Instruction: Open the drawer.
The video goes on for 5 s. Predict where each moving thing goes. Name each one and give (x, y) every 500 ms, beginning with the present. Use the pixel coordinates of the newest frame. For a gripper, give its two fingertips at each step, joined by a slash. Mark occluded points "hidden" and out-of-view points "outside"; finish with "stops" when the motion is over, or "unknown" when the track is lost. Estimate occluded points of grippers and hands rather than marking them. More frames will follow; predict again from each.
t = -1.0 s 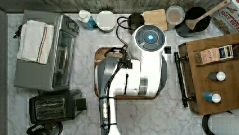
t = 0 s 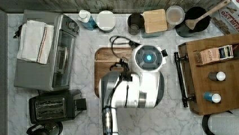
robot gripper: (140, 60)/(143, 75) (153, 69)/(157, 83) (166, 77)/(171, 91) (172, 83)/(178, 97) (174, 86)/(179, 99) (175, 84)/(180, 98) (177, 82)/(182, 96) (178, 81)/(183, 94) (178, 81)/(183, 95) stops

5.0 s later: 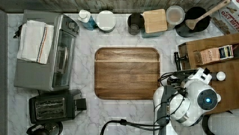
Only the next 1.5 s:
robot gripper: (179, 83)/(183, 96) (167, 87)/(172, 101) (144, 91)/(148, 106) (134, 90)/(139, 105)

